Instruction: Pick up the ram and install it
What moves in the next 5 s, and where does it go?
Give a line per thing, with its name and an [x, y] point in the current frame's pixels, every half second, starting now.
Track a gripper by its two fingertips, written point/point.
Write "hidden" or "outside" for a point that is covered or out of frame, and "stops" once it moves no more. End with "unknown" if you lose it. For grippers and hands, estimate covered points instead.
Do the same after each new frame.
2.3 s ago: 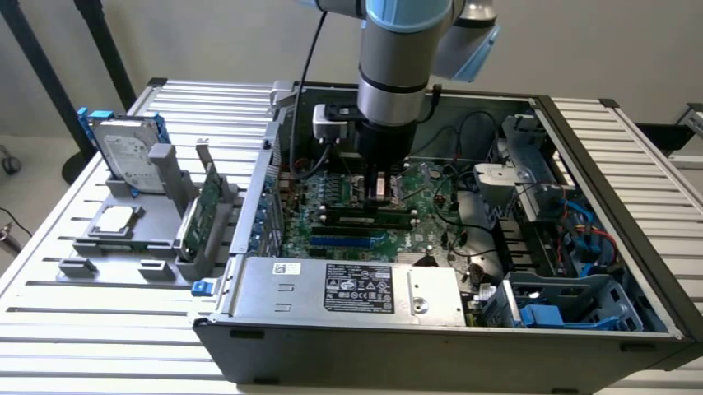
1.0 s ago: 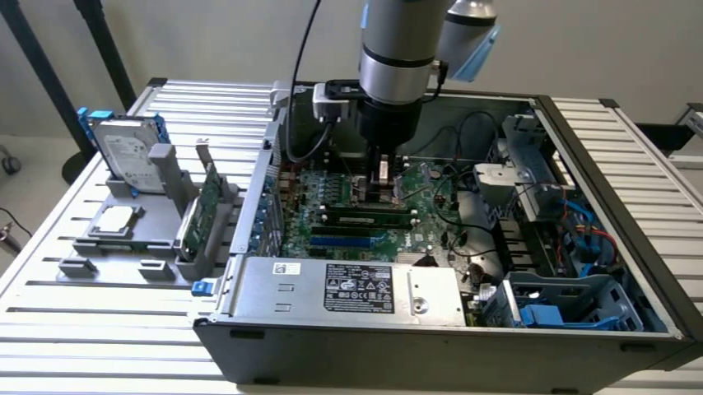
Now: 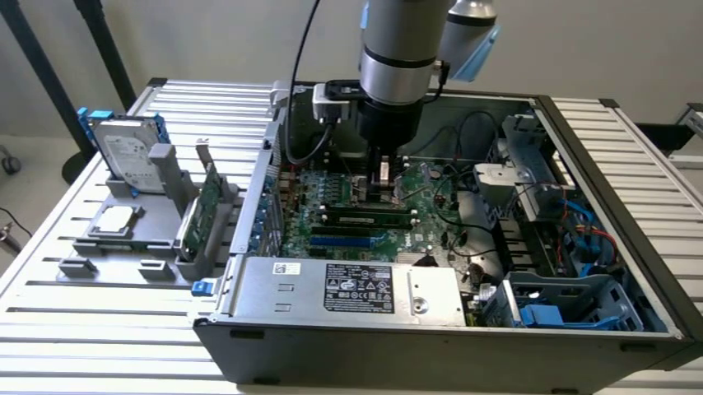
gripper: [373, 202]/[373, 202] [367, 203]/[367, 204] [366, 207]/[366, 207] [366, 211]/[366, 212] stops

